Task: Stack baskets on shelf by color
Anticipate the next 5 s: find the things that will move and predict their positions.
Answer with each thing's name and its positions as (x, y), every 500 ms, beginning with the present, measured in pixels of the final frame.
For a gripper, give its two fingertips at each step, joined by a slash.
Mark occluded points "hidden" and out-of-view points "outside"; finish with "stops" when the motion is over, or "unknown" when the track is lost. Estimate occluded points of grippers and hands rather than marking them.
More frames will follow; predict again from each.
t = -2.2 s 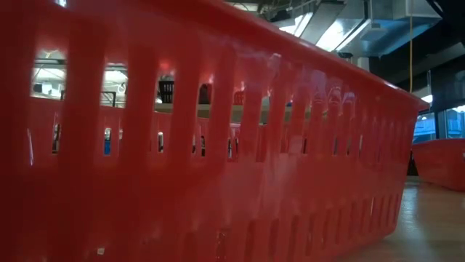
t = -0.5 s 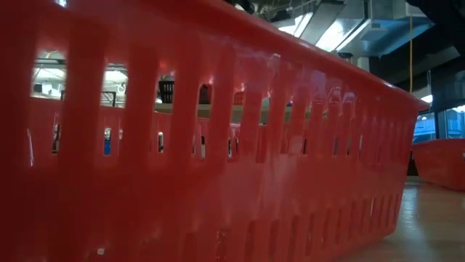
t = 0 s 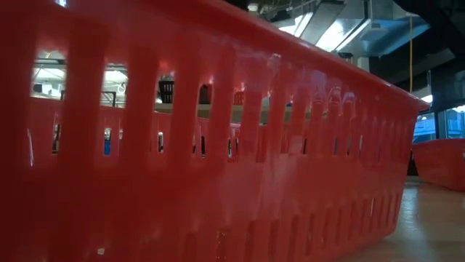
right gripper: outside (211, 47)/(214, 49) (208, 63)/(211, 64) (206, 75)/(209, 77) (205, 82)/(208, 83) stops

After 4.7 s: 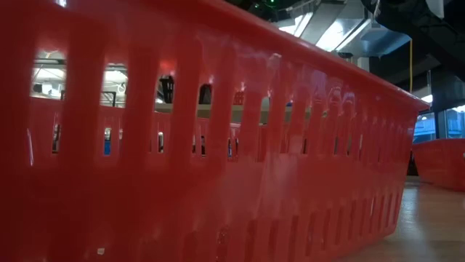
right gripper: (205, 85)/(208, 87) (204, 85)/(209, 87) (202, 84)/(210, 87) (201, 81)/(211, 84) (204, 58)/(216, 62) outside outside outside (215, 47)/(242, 49) (235, 81)/(267, 84) (253, 112)/(285, 115)

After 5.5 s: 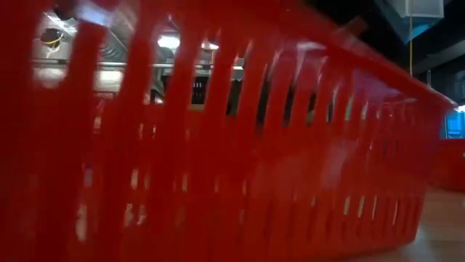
red plastic basket: (207, 135) (190, 98) (154, 76) (186, 65) (217, 54) (242, 48) (239, 65) (236, 68) (233, 71) (230, 72) (227, 72)
right gripper: (267, 124)/(276, 125) (260, 149)/(267, 151) (254, 100)/(259, 102) (254, 85)/(259, 87) (255, 70)/(258, 71) (255, 61)/(258, 63) (254, 77)/(257, 79) (252, 79)/(255, 80) (250, 80)/(253, 82) (247, 79)/(250, 82) (243, 75)/(247, 80)

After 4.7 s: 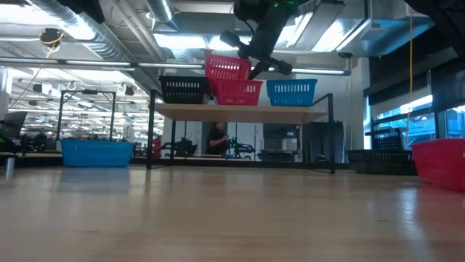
red plastic basket: (227, 71) (227, 72) (227, 71) (229, 69) (235, 69) (241, 74) (240, 80) (239, 87) stops
right gripper: (243, 76)/(247, 81) (243, 74)/(248, 80) (248, 69)/(251, 75) (249, 66)/(253, 71) (255, 60)/(258, 62) (258, 58)/(261, 60) (253, 61)/(258, 63) (248, 63)/(254, 66) outside outside outside

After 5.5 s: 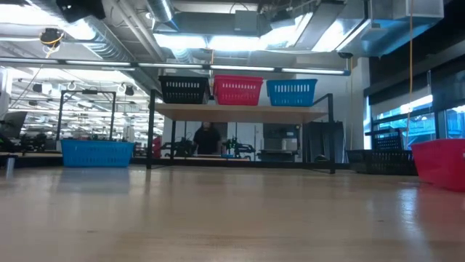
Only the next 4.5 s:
blue plastic basket: hidden hidden hidden hidden (456, 91) (416, 42) (317, 9) (293, 26) (295, 49) (294, 62)
right gripper: outside outside outside outside outside outside outside (315, 18)/(318, 19) (312, 43)/(316, 44) (311, 55)/(315, 56)

